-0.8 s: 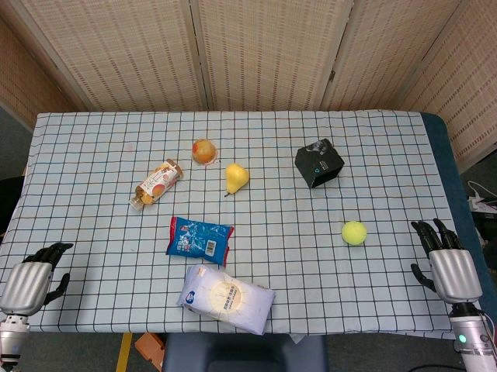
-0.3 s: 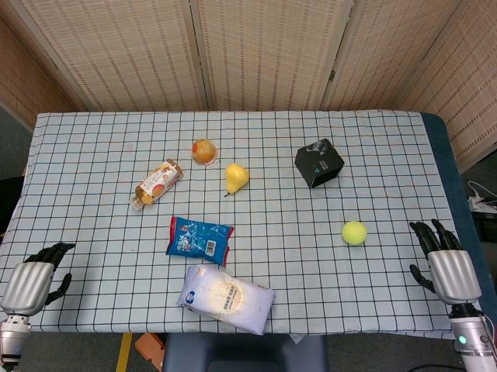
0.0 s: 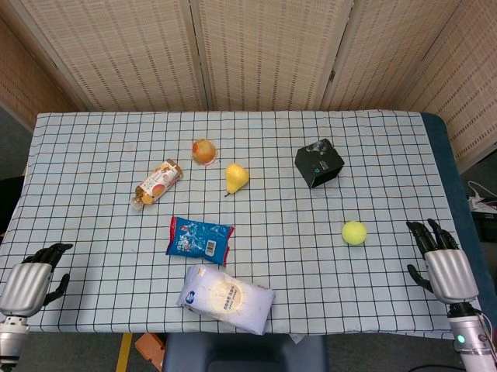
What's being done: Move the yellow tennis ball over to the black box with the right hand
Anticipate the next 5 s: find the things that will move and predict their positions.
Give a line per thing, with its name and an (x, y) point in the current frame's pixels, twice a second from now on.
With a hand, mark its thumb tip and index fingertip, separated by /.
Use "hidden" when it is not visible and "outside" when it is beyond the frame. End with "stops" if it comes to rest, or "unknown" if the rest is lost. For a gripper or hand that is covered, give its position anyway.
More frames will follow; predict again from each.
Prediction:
yellow tennis ball: (354, 232) (354, 232) (354, 232) (354, 232) (353, 232) (350, 226) (346, 215) (345, 204) (344, 194) (343, 186) (341, 180)
right robot hand: (409, 265)/(407, 222) (407, 263)/(404, 246) (390, 260)/(386, 249) (374, 256)/(370, 249) (359, 252)/(357, 246) (347, 245)/(346, 239) (343, 232)/(342, 226) (341, 220)/(340, 214) (340, 209)/(339, 204) (338, 201)/(337, 195) (333, 195)/(333, 189)

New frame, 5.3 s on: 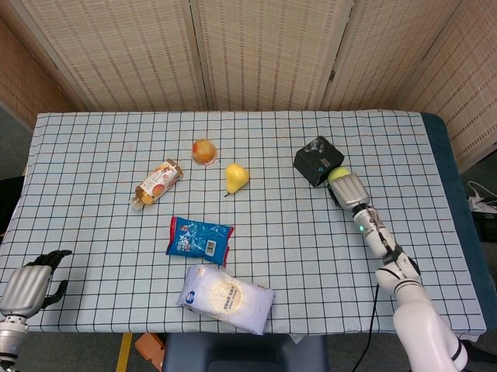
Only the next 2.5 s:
right robot hand: (331, 191)/(329, 186) (335, 190)/(334, 182) (336, 194)/(334, 181) (339, 209)/(326, 175) (337, 211)/(325, 177) (343, 220)/(335, 195)

